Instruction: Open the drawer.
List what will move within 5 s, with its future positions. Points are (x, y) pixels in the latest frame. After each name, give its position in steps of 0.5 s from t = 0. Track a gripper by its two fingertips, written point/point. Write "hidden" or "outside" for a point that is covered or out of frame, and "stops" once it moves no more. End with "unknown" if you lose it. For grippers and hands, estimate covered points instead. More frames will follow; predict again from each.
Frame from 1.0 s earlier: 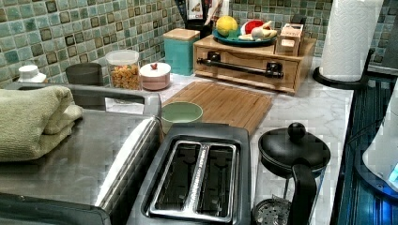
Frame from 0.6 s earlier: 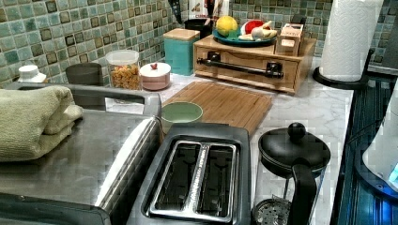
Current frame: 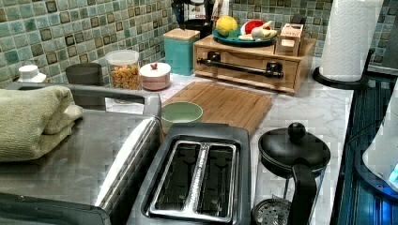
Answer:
black robot gripper: (182, 30)/(205, 34) (196, 44)/(212, 38) (217, 53)/(231, 42) (226, 56)/(240, 44) (225, 60)/(239, 48) (224, 66)/(238, 55) (222, 73)/(237, 62) (220, 82)/(235, 71) (222, 88)/(236, 76) (224, 93)/(238, 82) (223, 92)/(238, 82)

